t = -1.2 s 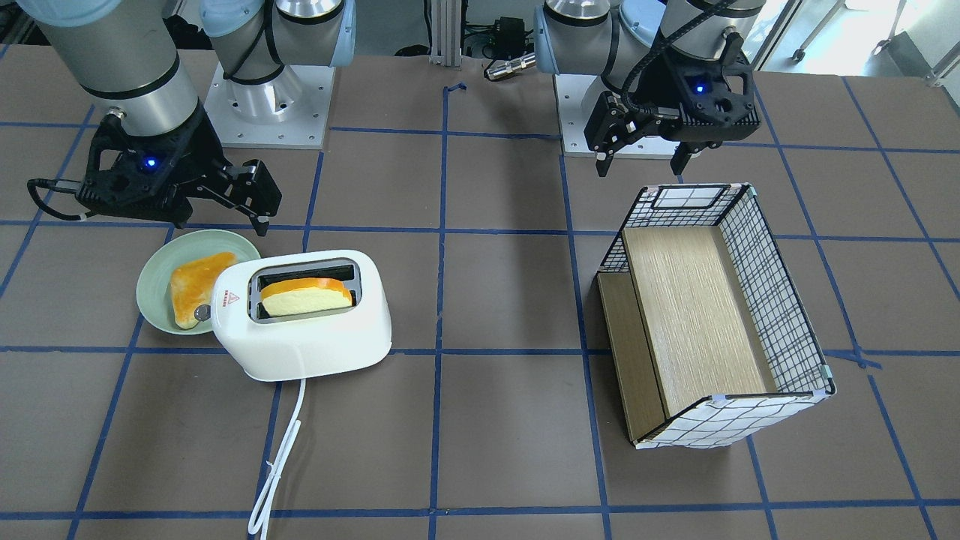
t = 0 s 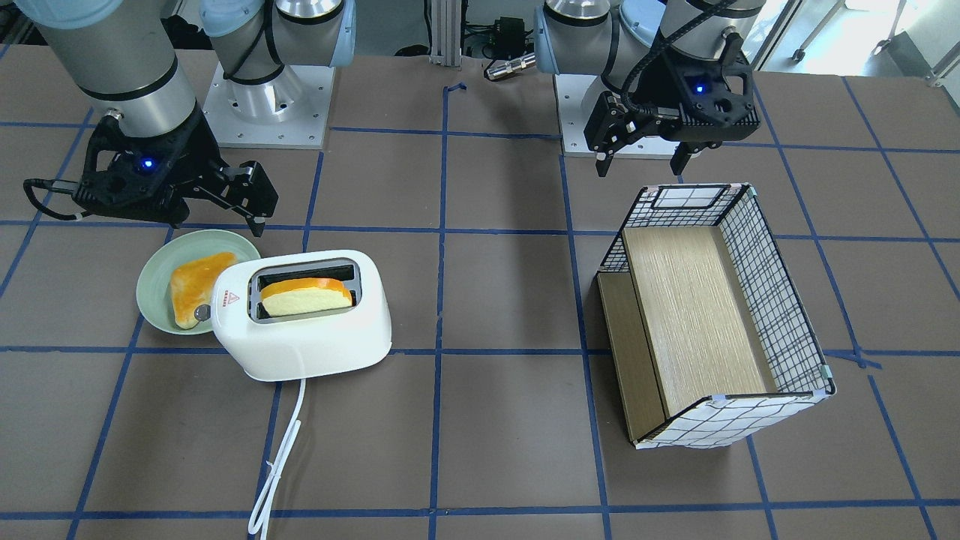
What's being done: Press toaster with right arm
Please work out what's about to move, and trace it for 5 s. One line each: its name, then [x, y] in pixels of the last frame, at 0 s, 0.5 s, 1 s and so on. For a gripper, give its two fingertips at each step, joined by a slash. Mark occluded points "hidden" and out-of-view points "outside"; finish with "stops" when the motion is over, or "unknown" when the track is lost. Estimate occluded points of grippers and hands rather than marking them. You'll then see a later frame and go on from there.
robot's right gripper: [258, 232]/[184, 224] [259, 232]/[185, 224] [261, 234]/[188, 226] [241, 244]/[176, 237] [182, 260]/[175, 259] [174, 281]/[174, 281] [193, 295]/[193, 295] [203, 297]/[203, 297] [208, 298]/[208, 298] [210, 303]/[210, 303] [211, 309]/[211, 309]

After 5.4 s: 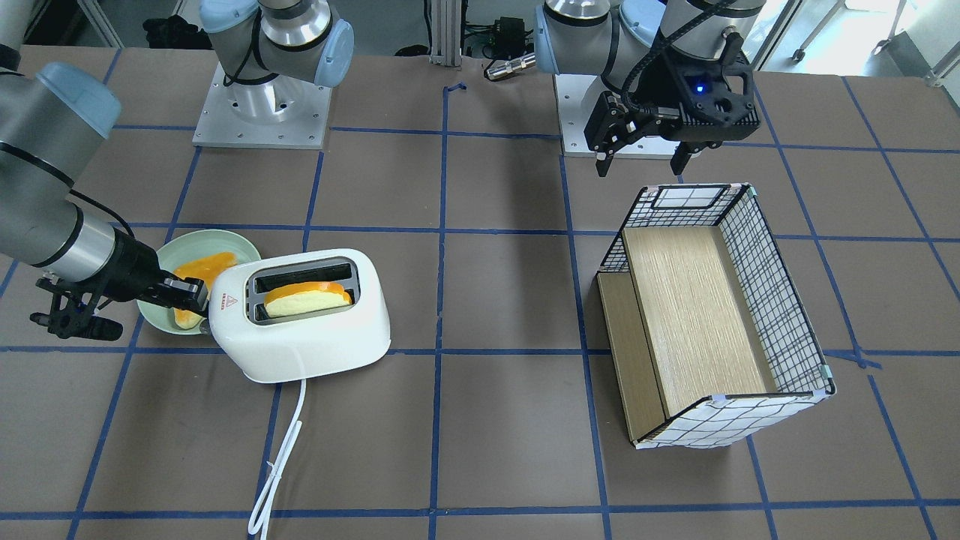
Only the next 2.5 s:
robot's right gripper: [212, 311]/[212, 311] [215, 312]/[215, 312] [208, 311]/[208, 311] [199, 306]/[188, 305] [185, 269]/[133, 262] [170, 240]/[103, 232]

